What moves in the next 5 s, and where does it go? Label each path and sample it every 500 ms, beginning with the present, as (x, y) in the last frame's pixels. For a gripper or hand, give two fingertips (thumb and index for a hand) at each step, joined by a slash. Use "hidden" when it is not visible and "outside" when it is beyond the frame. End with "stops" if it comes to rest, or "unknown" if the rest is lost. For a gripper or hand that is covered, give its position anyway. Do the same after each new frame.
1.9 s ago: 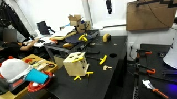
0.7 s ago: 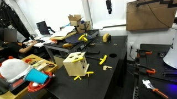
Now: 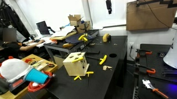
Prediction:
human hand on the left: (31, 42)/(34, 41) (31, 42)/(34, 41) (31, 42)/(34, 41) (31, 42)/(34, 41) (30, 42)/(33, 41) (16, 36)/(15, 34) (14, 36)/(13, 34) (10, 33)/(8, 32) (7, 31)/(4, 30) (6, 31)/(3, 30) (3, 31)/(1, 30)
gripper: (110, 12)/(110, 14) (110, 12)/(110, 14) (109, 14)/(108, 17) (103, 19)/(102, 21) (97, 23)/(96, 25) (92, 27)/(93, 31) (87, 31)/(89, 35) (79, 35)/(81, 40) (75, 45)/(76, 50) (74, 52)/(76, 58) (78, 54)/(80, 60)

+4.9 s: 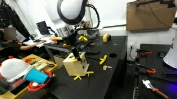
wooden shape-sorter box: (76, 64) (76, 64) (76, 64) (76, 64) (77, 64) (77, 64) (76, 58) (76, 58) (77, 62) stops
yellow T-handle hex key: (78, 62) (78, 62) (78, 62) (78, 62) (78, 62) (76, 62) (74, 55) (74, 53) (75, 57) (77, 57) (77, 53)
gripper: (78, 54)/(79, 60) (79, 56)/(81, 62) (78, 58)/(80, 64) (78, 57)/(80, 63) (79, 59)/(80, 63) (77, 60)/(78, 61) (75, 52)/(76, 53) (74, 50)/(74, 50) (77, 56)/(78, 57) (79, 54)/(79, 55) (79, 44)/(79, 44)

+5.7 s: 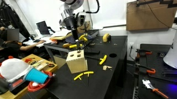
yellow T-handle hex key: (77, 48) (77, 51) (78, 53) (78, 56) (78, 58) stops
human hand on the right: (42, 41)/(45, 41) (42, 41)/(45, 41) (42, 41)/(45, 41) (42, 41)/(45, 41) (42, 41)/(45, 41) (42, 41)/(45, 41) (42, 41)/(45, 41) (42, 40)/(45, 41) (40, 40)/(43, 41) (36, 41)/(39, 40) (35, 40)/(37, 40)
human hand on the left: (4, 29)/(1, 28) (3, 29)/(1, 28) outside (4, 31)/(1, 30) (4, 31)/(1, 30) outside outside outside outside (30, 42)/(32, 41) (29, 42)/(32, 41)
gripper: (78, 47)/(78, 46) (79, 50)/(79, 49) (80, 52)/(79, 51) (80, 53)/(80, 52) (76, 51)/(75, 50) (71, 43)/(70, 45) (73, 42)/(71, 48) (76, 43)/(73, 52) (79, 44)/(78, 54) (80, 45)/(78, 55) (79, 46)/(78, 56)

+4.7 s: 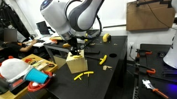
wooden shape-sorter box: (77, 62) (77, 62) (77, 62) (77, 62) (76, 61) (76, 60) (75, 64) stops
gripper: (80, 45)/(78, 55) (79, 47)/(77, 57) (79, 49)/(77, 59) (77, 54)/(76, 61) (76, 57)/(76, 59) (76, 57)/(75, 59) (74, 59)/(74, 61) (71, 52)/(69, 58) (73, 50)/(70, 59) (75, 53)/(74, 58) (76, 52)/(74, 59)

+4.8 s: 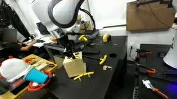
gripper: (76, 53)/(74, 58) (77, 52)/(75, 60) (77, 52)/(76, 60) (77, 52)/(75, 60) (76, 54)/(74, 62) (75, 54)/(73, 62) (75, 54)/(73, 62) (76, 54)/(74, 62) (75, 55)/(73, 61) (73, 59)/(72, 60) (71, 60)/(71, 62)

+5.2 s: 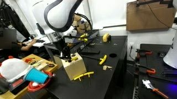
yellow T-handle hex key: (74, 61) (71, 58) (68, 56) (69, 54) (74, 48) (79, 41) (84, 42) (87, 46) (85, 46) (75, 44) (63, 44)
gripper: (70, 60)/(70, 62) (66, 57)/(65, 59) (64, 55)/(62, 56) (66, 53)/(64, 54) (71, 45)/(69, 45) (78, 37)/(76, 37) (85, 39)/(83, 39) (87, 45)/(85, 45) (85, 46)/(83, 46) (72, 40)/(71, 41) (59, 43)/(57, 43)

